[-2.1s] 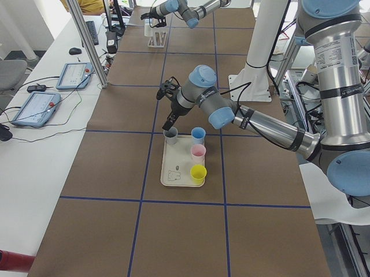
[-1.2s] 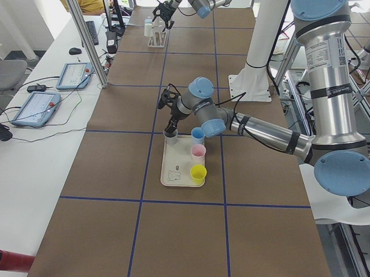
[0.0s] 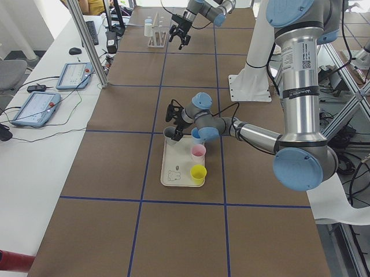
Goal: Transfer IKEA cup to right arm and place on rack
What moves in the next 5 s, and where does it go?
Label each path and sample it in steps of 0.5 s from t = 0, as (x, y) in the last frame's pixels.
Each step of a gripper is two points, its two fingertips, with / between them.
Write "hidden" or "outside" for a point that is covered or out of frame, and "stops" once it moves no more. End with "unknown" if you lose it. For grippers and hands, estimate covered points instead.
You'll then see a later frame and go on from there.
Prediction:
grey cup: (171, 136) (170, 136) (170, 133) (167, 125) (165, 115) (172, 89) (175, 81) (180, 69) (185, 56) (188, 54) (190, 54)
robot's left gripper: (173, 138)/(175, 124) (171, 144)/(172, 133) (170, 139)/(170, 137) (168, 132)/(168, 132) (163, 120)/(163, 120) (172, 95)/(172, 94) (178, 80)/(178, 79) (178, 68)/(178, 68) (186, 60)/(186, 59) (190, 55)/(190, 55) (190, 56)/(190, 56)
robot's right gripper: (179, 49)/(171, 42) (180, 50)/(171, 43) (180, 50)/(171, 43) (180, 50)/(171, 43) (181, 54)/(172, 48) (186, 60)/(175, 54) (192, 63)/(181, 58) (198, 65)/(185, 61) (200, 61)/(187, 58) (201, 59)/(188, 57) (202, 58)/(188, 55)

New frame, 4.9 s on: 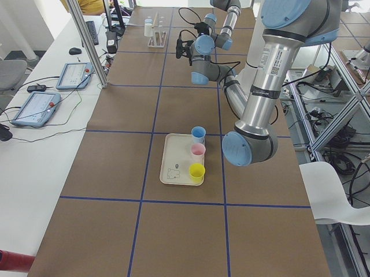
grey cup: (190, 54) (191, 54) (192, 54) (192, 54) (192, 52) (192, 51) (185, 44) (171, 32) (156, 20) (151, 11) (150, 3)
robot's left gripper: (190, 56)/(190, 55) (191, 57)/(191, 57) (192, 59)/(192, 59) (192, 59)/(192, 59) (193, 59)/(193, 59) (189, 66)/(191, 52) (183, 74)/(186, 59) (174, 92)/(181, 78) (161, 116)/(172, 103) (160, 123)/(171, 110) (160, 124)/(171, 110)
robot's right gripper: (202, 58)/(188, 56) (202, 57)/(189, 55) (202, 57)/(189, 55) (202, 58)/(189, 56) (201, 59)/(191, 57) (199, 59)/(190, 57) (183, 58)/(175, 54) (171, 48)/(163, 42) (160, 26)/(153, 20) (154, 0)/outside outside

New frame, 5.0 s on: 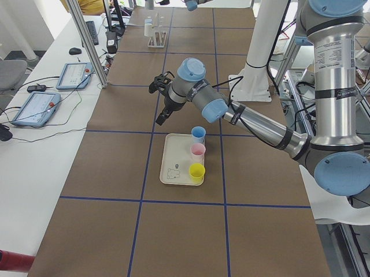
grey cup: (150, 3) (149, 6) (148, 8) (147, 11) (148, 12) (149, 14) (150, 16) (150, 18) stops
robot's right gripper: outside (150, 2)/(145, 2) (149, 3)/(143, 4) (149, 6)/(144, 7) (150, 7)/(144, 8) (151, 8)/(146, 9) (151, 9)/(146, 11) (153, 10)/(146, 12) (152, 9)/(145, 11) (151, 5)/(144, 4) (159, 14)/(151, 5)

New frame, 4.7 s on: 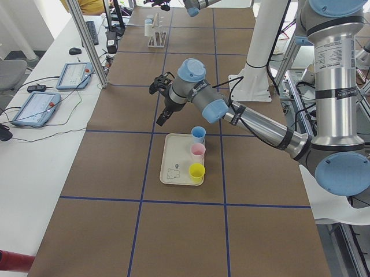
yellow cup: (197, 173) (197, 173) (197, 173) (197, 173) (197, 173) (197, 173) (197, 173) (196, 172) (188, 155) (181, 136) (180, 98)
robot's left gripper: (160, 125)/(171, 112) (162, 133)/(173, 119) (164, 155)/(175, 141) (171, 180)/(180, 164) (180, 182)/(189, 166) (187, 183)/(195, 169) (191, 182)/(198, 170) (194, 175)/(194, 175) (186, 173)/(186, 172) (178, 142)/(179, 142) (176, 101)/(176, 100)
robot's right gripper: (154, 7)/(146, 3) (163, 16)/(156, 7) (171, 19)/(164, 12) (176, 20)/(169, 15) (179, 24)/(172, 20) (180, 25)/(172, 21) (180, 25)/(172, 21) (180, 25)/(172, 21) (179, 25)/(171, 21) (181, 30)/(171, 27) (188, 45)/(176, 43)

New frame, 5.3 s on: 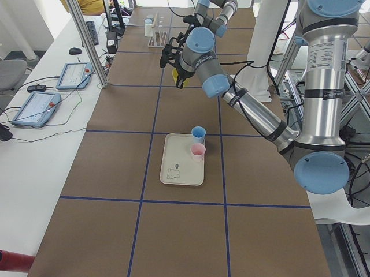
robot's left gripper: (178, 84)/(178, 83) (188, 63)/(188, 63) (193, 54)/(193, 54) (191, 54)/(191, 54) (192, 53)/(192, 53) (192, 54)/(192, 53) (190, 55)/(190, 54) (190, 56)/(190, 56) (190, 57)/(190, 56) (190, 58)/(190, 55) (184, 66)/(187, 50)
robot's right gripper: (192, 53)/(179, 50) (197, 57)/(184, 54) (199, 58)/(185, 54) (199, 58)/(186, 54) (200, 58)/(186, 54) (201, 58)/(187, 54) (201, 57)/(187, 54) (201, 57)/(187, 54) (200, 57)/(187, 54) (198, 57)/(188, 54) (196, 57)/(186, 54)

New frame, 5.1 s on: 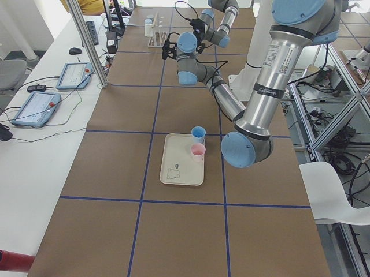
yellow cup: hidden (167, 49) (163, 38) (157, 20) (158, 16) (160, 14) (162, 12) (162, 14) (162, 16) (161, 17) (161, 19)
robot's left gripper: (181, 70)/(184, 54) (167, 104)/(174, 89) (161, 138)/(171, 124) (164, 146)/(174, 132) stops
robot's right gripper: (193, 57)/(184, 54) (178, 57)/(170, 52) (165, 42)/(158, 35) (159, 20)/(153, 15) (162, 6)/(157, 5) (163, 4)/(158, 5) (163, 7)/(158, 8) (164, 10)/(159, 12) (163, 12)/(158, 13) stops

